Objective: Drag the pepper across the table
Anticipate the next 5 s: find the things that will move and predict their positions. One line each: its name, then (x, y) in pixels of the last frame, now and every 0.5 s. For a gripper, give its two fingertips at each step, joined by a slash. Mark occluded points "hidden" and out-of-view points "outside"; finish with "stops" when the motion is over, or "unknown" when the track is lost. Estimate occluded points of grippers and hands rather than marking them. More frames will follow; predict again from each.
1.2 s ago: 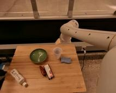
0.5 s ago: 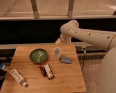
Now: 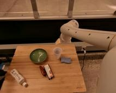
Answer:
robot's right gripper: (57, 45)/(68, 43) (57, 45)/(68, 43) (56, 46)/(68, 43) (50, 53)/(62, 48) (38, 61)/(50, 54) (34, 62)/(46, 54) (32, 66)/(44, 58) (28, 75)/(40, 66) (27, 77)/(39, 69) (29, 76)/(41, 68) (32, 75)/(43, 68)

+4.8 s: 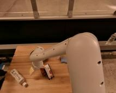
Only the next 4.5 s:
dark red pepper: (43, 71) (43, 71) (43, 71) (42, 71) (39, 73) (38, 74) (36, 73) (31, 71) (26, 68) (23, 65)
robot's right gripper: (31, 75)/(43, 68) (32, 75)/(43, 68) (31, 76)/(42, 69) (31, 77)/(42, 70) (35, 75)/(39, 72) (36, 73)/(37, 73) (35, 72)/(35, 72) (30, 70)/(31, 69) (25, 67)/(26, 67) (21, 65)/(22, 64)

